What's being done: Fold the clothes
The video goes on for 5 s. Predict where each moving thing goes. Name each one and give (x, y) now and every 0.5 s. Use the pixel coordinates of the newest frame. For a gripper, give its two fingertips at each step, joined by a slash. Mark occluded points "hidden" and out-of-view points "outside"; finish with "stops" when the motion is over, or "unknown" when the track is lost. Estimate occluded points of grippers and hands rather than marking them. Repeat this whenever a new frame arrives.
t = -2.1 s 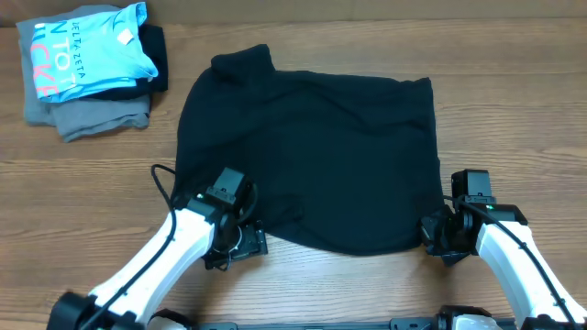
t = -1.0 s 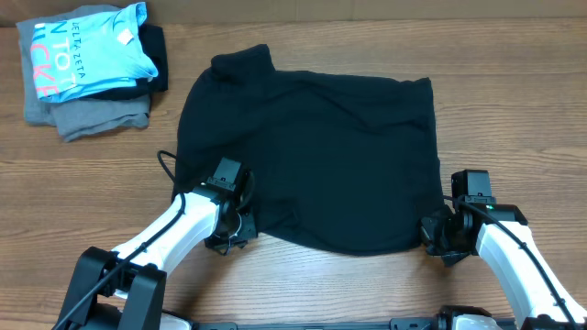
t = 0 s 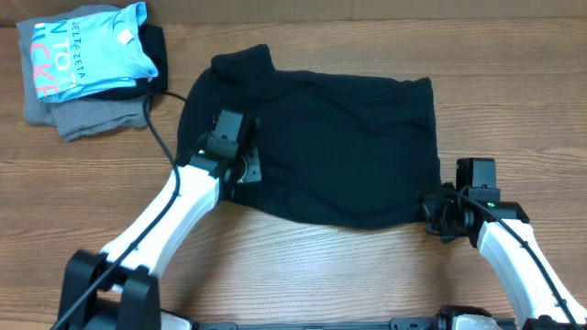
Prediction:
robot's left gripper: (238, 162)/(239, 161) (199, 168)/(199, 168) (180, 164)/(217, 151) (175, 154)/(218, 140) (240, 172)/(267, 165) (249, 165)/(277, 161) (251, 164)/(266, 165) (261, 135)/(266, 135) (217, 128)/(261, 133) (193, 161)/(231, 151) (216, 159)/(235, 154)
robot's right gripper: (425, 209)/(425, 209) (427, 184)/(427, 184) (421, 157)/(432, 183) (418, 110)/(443, 143) (373, 133)/(403, 160) (369, 136)/(400, 162) (367, 143)/(398, 168) stops

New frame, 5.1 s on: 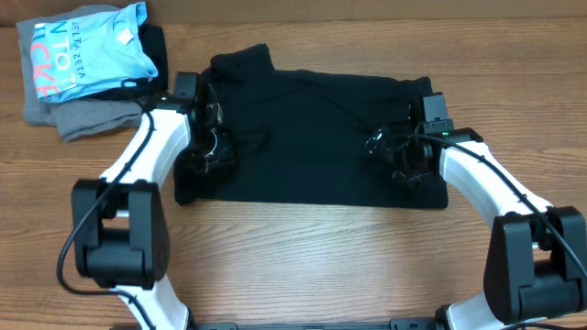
black t-shirt: (305, 136) (305, 136) (305, 136) (305, 136) (305, 136) (305, 136) (305, 136) (305, 136) (302, 142) (299, 147) (299, 147)
robot's left gripper: (217, 163)/(236, 157) (211, 166)/(231, 159) (214, 161)/(226, 157) (220, 150)/(220, 150) (220, 118)/(220, 118) (193, 126)/(217, 117) (209, 159)/(213, 158) (219, 190)/(220, 190) (209, 208)/(209, 208) (198, 225)/(198, 225) (195, 189)/(201, 187)
robot's right gripper: (364, 147)/(395, 171) (365, 147)/(395, 172) (365, 147)/(395, 172) (366, 147)/(396, 171) (368, 146)/(399, 171) (369, 146)/(400, 171) (395, 174)/(396, 175) (404, 191)/(404, 191) (413, 209)/(413, 209) (433, 229)/(433, 229) (429, 181)/(429, 181)

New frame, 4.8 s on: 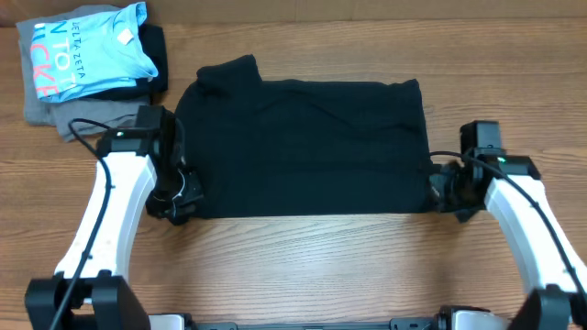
black t-shirt: (299, 147) (299, 148) (299, 150) (299, 158) (300, 172) stops
robot's left gripper: (191, 205)/(191, 205) (210, 194)/(211, 194) (206, 207)/(206, 207) (207, 230)/(207, 230) (191, 243)/(208, 233) (166, 190)/(210, 168) (170, 106)/(215, 96) (177, 91)/(214, 87) (190, 89)/(223, 87) (205, 99)/(220, 99) (212, 99)/(212, 99)
robot's right gripper: (436, 196)/(436, 197) (420, 192)/(420, 192) (417, 201)/(417, 201) (422, 224)/(422, 224) (444, 211)/(446, 214) (436, 138)/(468, 173) (426, 97)/(463, 121) (410, 104)/(445, 125) (410, 102)/(445, 123) (410, 103)/(445, 124) (409, 97)/(443, 115)

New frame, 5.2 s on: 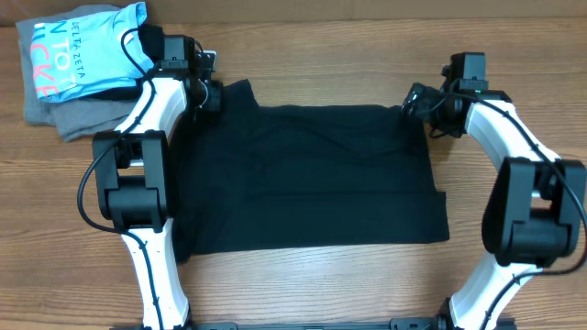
black t-shirt: (300, 174) (300, 174) (300, 174) (300, 170) (300, 167) (302, 179) (306, 192) (307, 196) (307, 201) stops
robot's left gripper: (212, 99)/(212, 99) (212, 99)/(212, 99) (212, 99)/(212, 99) (211, 97)/(211, 97) (201, 72)/(201, 72) (193, 117)/(193, 117) (195, 157)/(195, 157) (189, 172)/(189, 172) (205, 207)/(206, 207) (209, 226)/(210, 226) (194, 227)/(222, 219)
robot's right gripper: (404, 106)/(439, 121) (405, 103)/(437, 112) (399, 110)/(426, 114) (417, 110)/(418, 110) (423, 104)/(423, 104) (436, 128)/(436, 128) (443, 151)/(443, 151) (444, 165)/(444, 165) (442, 183)/(442, 183) (439, 199)/(444, 202) (423, 187)/(461, 214)

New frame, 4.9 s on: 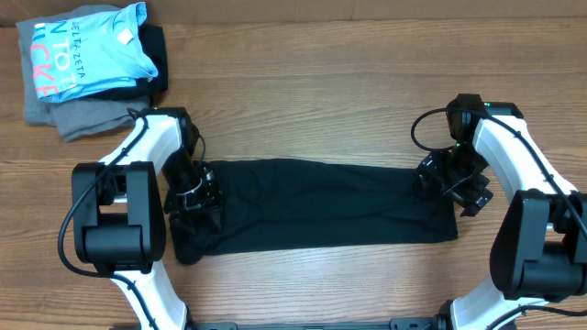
black t-shirt: (307, 204) (307, 204) (307, 204) (307, 204) (297, 204) (272, 204) (267, 204) stops
robot's left gripper: (196, 232)/(221, 225) (198, 188)/(236, 182) (233, 198)/(233, 198) (231, 209)/(231, 209) (210, 207)/(210, 207) (178, 206)/(178, 205) (164, 173)/(164, 173) (201, 195)/(201, 195) (191, 215)/(191, 215) (177, 221)/(177, 221) (161, 190)/(161, 190)
robot's right gripper: (425, 188)/(462, 215) (409, 180)/(432, 194) (400, 182)/(405, 185) (405, 196)/(405, 196) (413, 195)/(413, 195) (416, 178)/(416, 178) (410, 157)/(410, 157) (377, 208)/(378, 208) (383, 213)/(383, 213) (421, 205)/(421, 205) (430, 169)/(430, 169)

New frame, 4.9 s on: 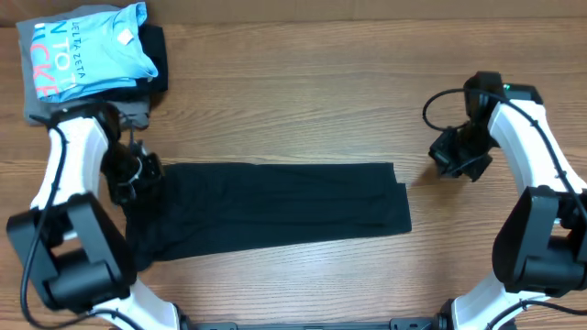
black t-shirt: (264, 206) (264, 206) (265, 207) (269, 208) (268, 208) (268, 208) (268, 208) (266, 208) (277, 207) (303, 205) (289, 205)
robot's left gripper: (162, 200)/(162, 199) (180, 173)/(180, 173) (167, 193)/(167, 193) (156, 196)/(156, 196) (147, 169)/(157, 164) (133, 167)/(173, 145) (135, 170)/(175, 148) (135, 171)/(175, 148) (135, 170)/(175, 148) (135, 171)/(175, 148) (143, 167)/(184, 147)
robot's right gripper: (438, 175)/(438, 175) (380, 170)/(380, 170) (383, 194)/(383, 194) (414, 197)/(414, 197) (452, 164)/(453, 165) (422, 166)/(460, 191) (394, 200)/(427, 224) (372, 207)/(398, 223) (389, 218)/(389, 219) (437, 199)/(438, 199) (383, 194)/(384, 194)

